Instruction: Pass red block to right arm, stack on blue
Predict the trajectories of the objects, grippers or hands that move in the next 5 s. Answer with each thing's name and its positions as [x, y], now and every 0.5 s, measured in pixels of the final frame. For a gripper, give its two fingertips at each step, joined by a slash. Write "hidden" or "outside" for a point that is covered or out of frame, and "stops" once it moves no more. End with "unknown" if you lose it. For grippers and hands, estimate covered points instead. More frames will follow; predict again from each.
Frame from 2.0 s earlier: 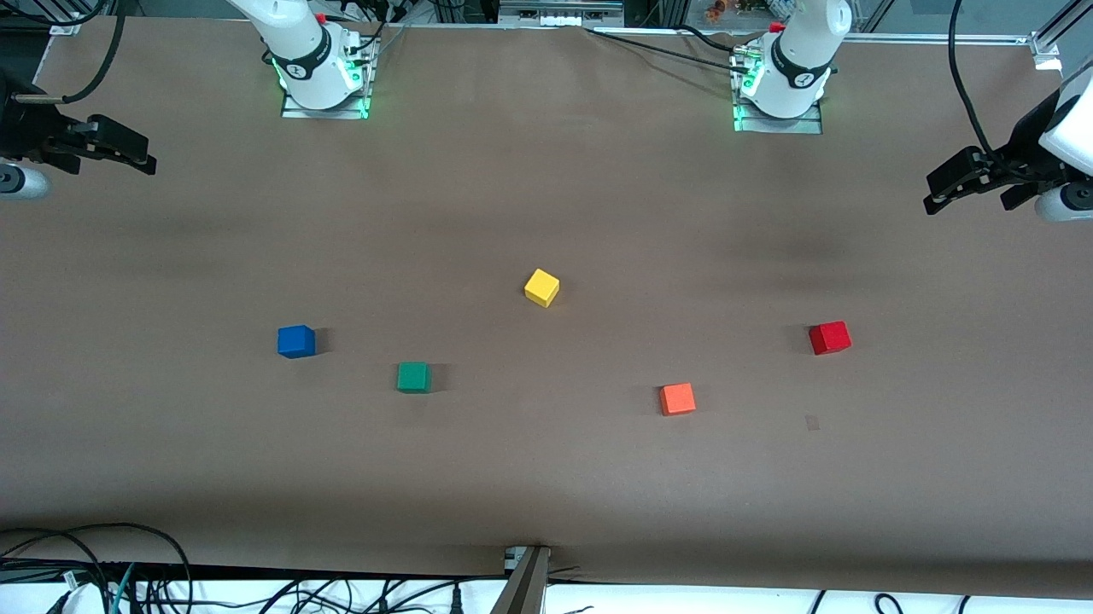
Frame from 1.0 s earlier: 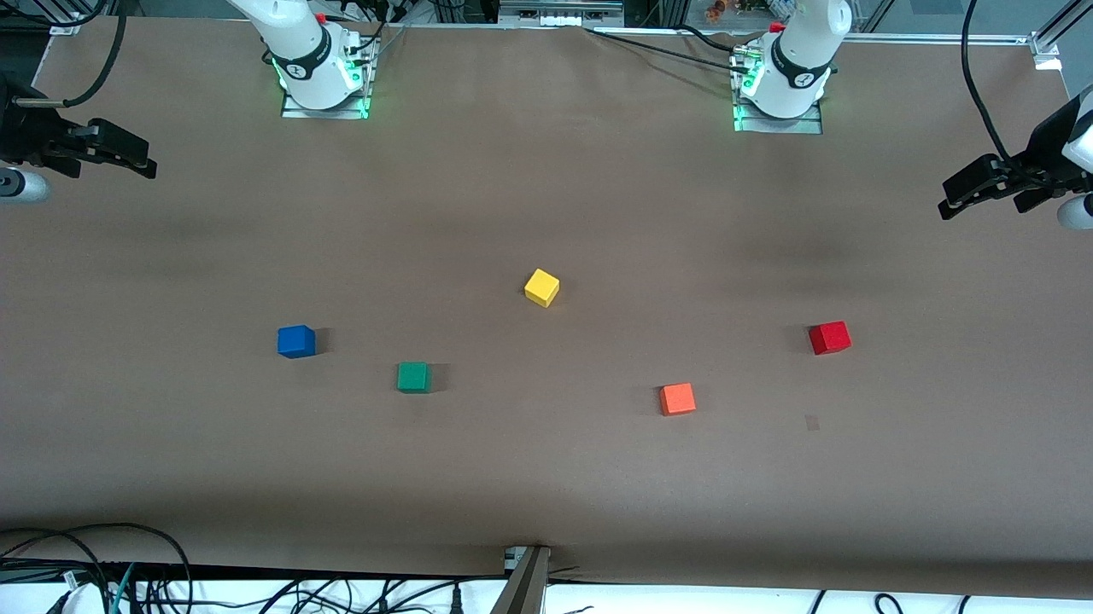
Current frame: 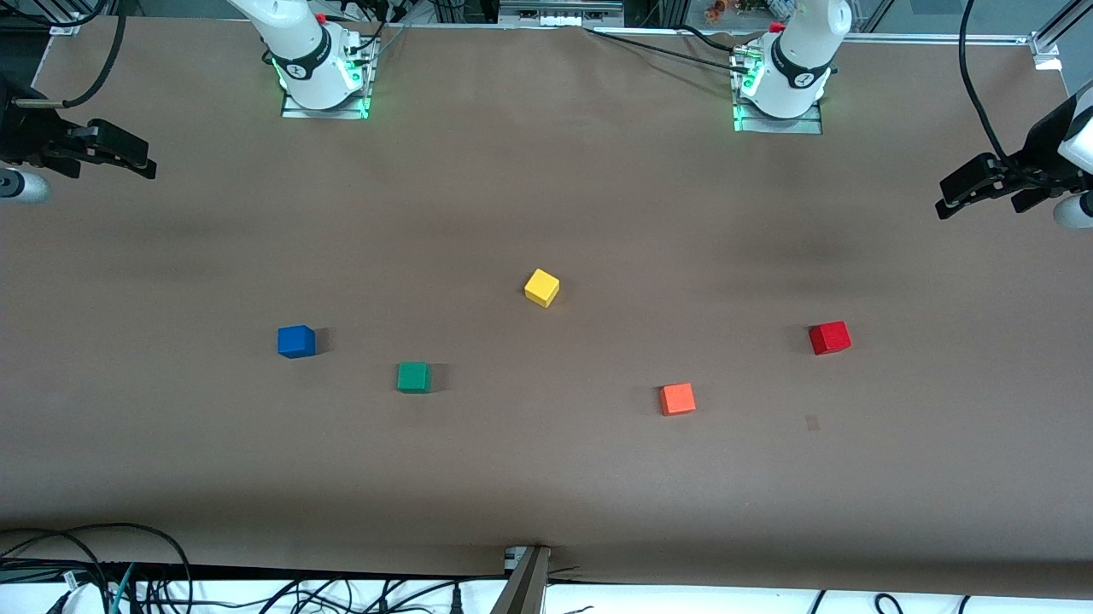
robot's left gripper: [941, 211]/[1011, 205] [941, 211]/[1011, 205] [940, 211]/[1010, 205] [939, 211]/[1010, 205] [939, 211]/[1010, 205] [939, 211]/[1010, 205] [939, 211]/[1010, 205] [932, 224]/[1001, 218] [922, 206]/[989, 200] [1001, 193]/[1068, 203] [1021, 230]/[1068, 259]

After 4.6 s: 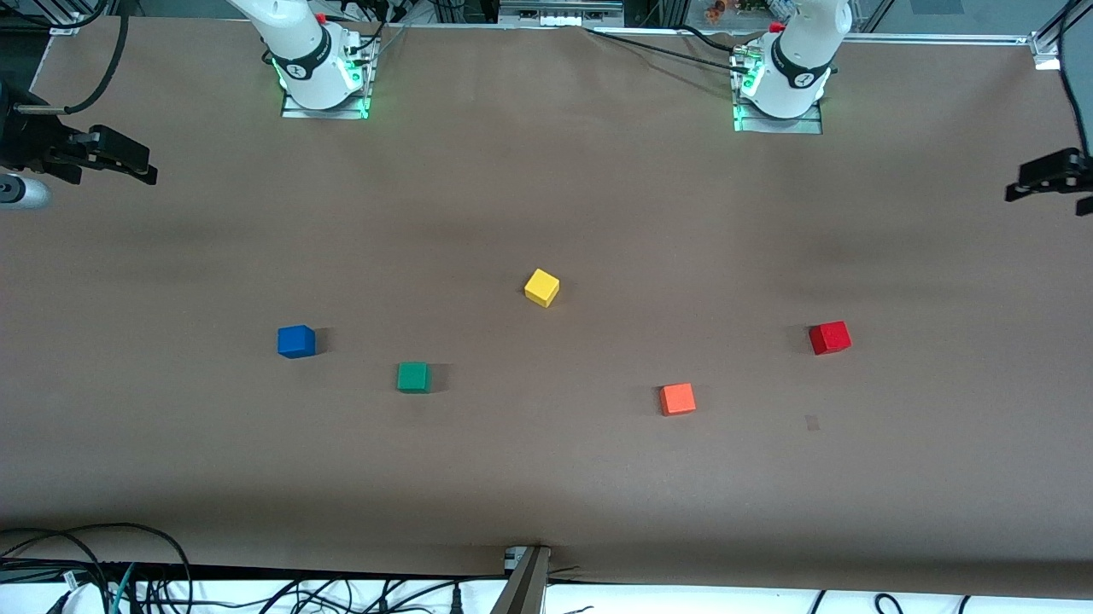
red block: [830, 338] [830, 338] [830, 338] [830, 338] [830, 338] [830, 338] [830, 338] [830, 338] [827, 339] [788, 348] [711, 355]
robot's left gripper: [1011, 196]/[1077, 209] [1017, 238]/[1060, 269] [984, 271]/[1005, 312] [933, 295]/[945, 340] [885, 309]/[892, 354] [859, 315]/[865, 360] [836, 317]/[842, 361] [830, 319]/[836, 361] [822, 329]/[825, 355] [782, 340]/[786, 368] [713, 335]/[712, 369]
robot's right gripper: [82, 177]/[151, 178] [82, 177]/[151, 178] [85, 178]/[153, 178] [86, 178]/[154, 179] [86, 179]/[154, 179] [86, 179]/[154, 179] [86, 179]/[154, 180] [86, 180]/[154, 181] [97, 186]/[163, 186] [114, 201]/[177, 201] [187, 234]/[231, 231]

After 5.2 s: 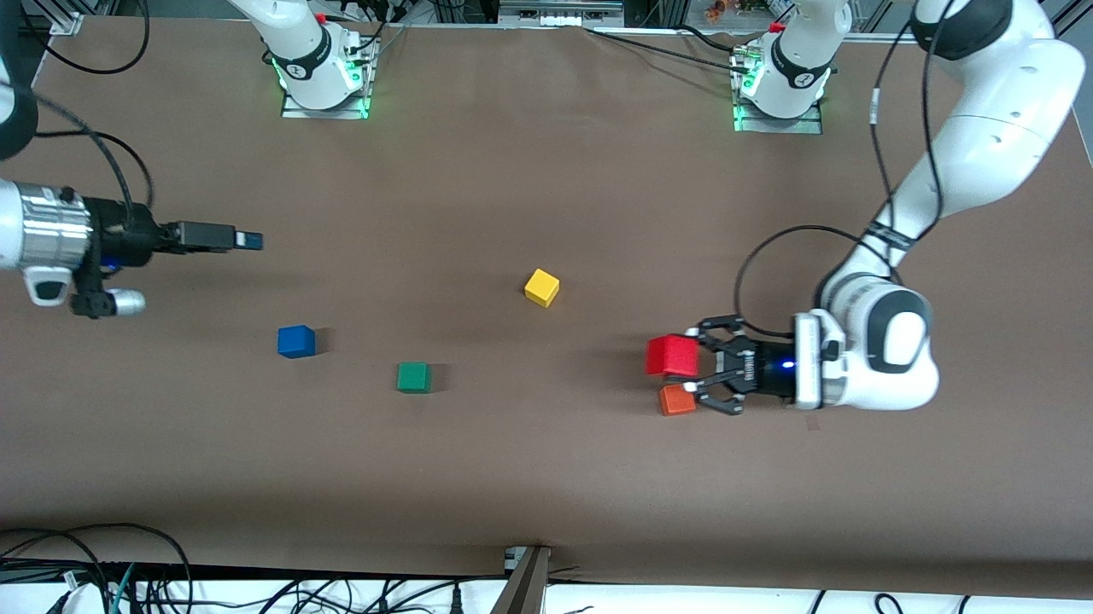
red block: [673, 356] [587, 352] [502, 347] [448, 345] stops
robot's left gripper: [665, 341]/[663, 377] [529, 341]/[533, 383] [428, 314]/[437, 359] [436, 325]/[447, 370] stops
robot's right gripper: [233, 246]/[264, 243] [327, 281]/[339, 277] [384, 302]/[393, 289] [370, 293]/[376, 272] [361, 311]/[367, 287] [394, 350]/[402, 327] [415, 369]/[426, 355] [445, 365]/[460, 358] stops

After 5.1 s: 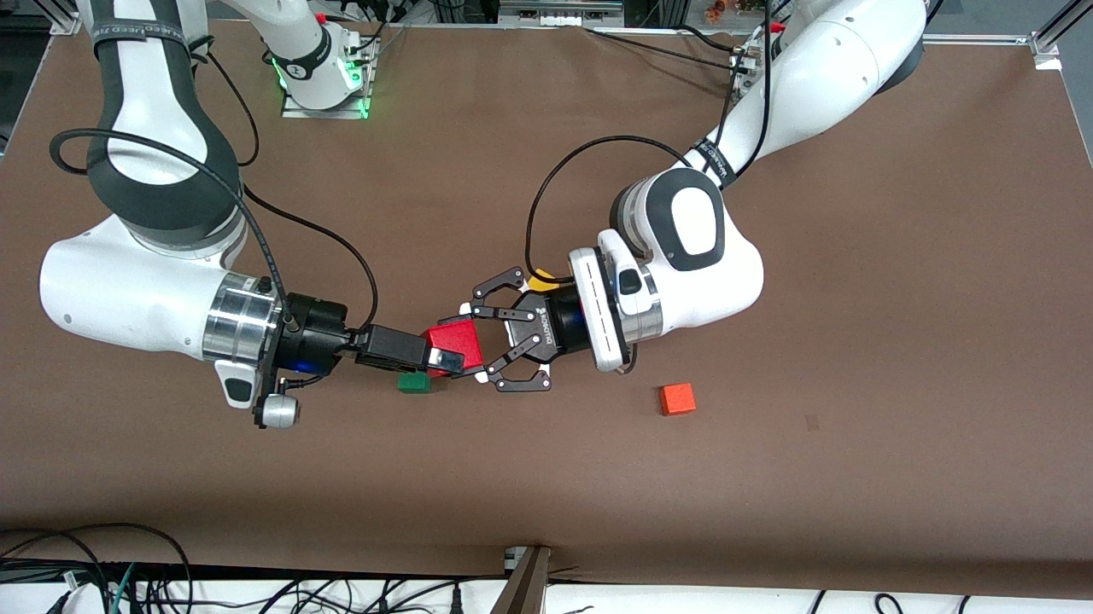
red block: [454, 346] [454, 346] [452, 347] [440, 353] [404, 366] [362, 363] [321, 348] [303, 328] [287, 319] [275, 326] [272, 331]
robot's left gripper: [439, 328]/[450, 373] [439, 328]/[450, 373] [442, 307]/[461, 384] [443, 308]/[463, 386] [483, 339]/[506, 416] [574, 298]/[583, 375] [702, 300]/[704, 366] [771, 295]/[767, 355] [852, 277]/[847, 335] [942, 255]/[946, 316] [979, 224]/[999, 288]
robot's right gripper: [452, 368]/[463, 365] [452, 368]/[463, 365] [452, 369]/[462, 365] [437, 377]/[450, 373] [398, 388]/[417, 381] [355, 380]/[379, 369] [308, 363]/[336, 352] [295, 337]/[323, 328] [276, 331]/[304, 324] [265, 340]/[294, 334] [263, 345]/[291, 340]

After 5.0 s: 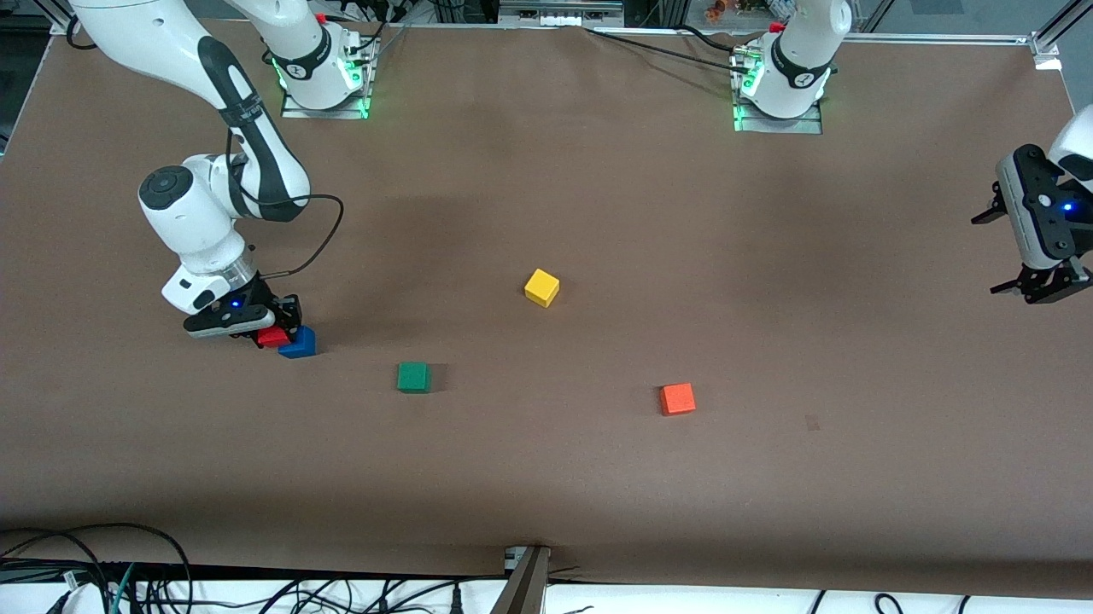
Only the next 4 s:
robot's left gripper: [979, 226]/[997, 290] [933, 206]/[979, 259] [855, 207]/[916, 242] [827, 227]/[894, 249] [933, 234]/[1009, 245] [901, 210]/[974, 208] [914, 210]/[986, 206] [913, 210]/[986, 206] [923, 214]/[998, 209]
robot's right gripper: [263, 345]/[291, 340] [267, 345]/[295, 340] [268, 345]/[296, 340] [268, 345]/[296, 340] [255, 346]/[303, 338] [243, 335]/[293, 325] [184, 299]/[237, 289] [102, 247]/[167, 239] [33, 181]/[110, 174]

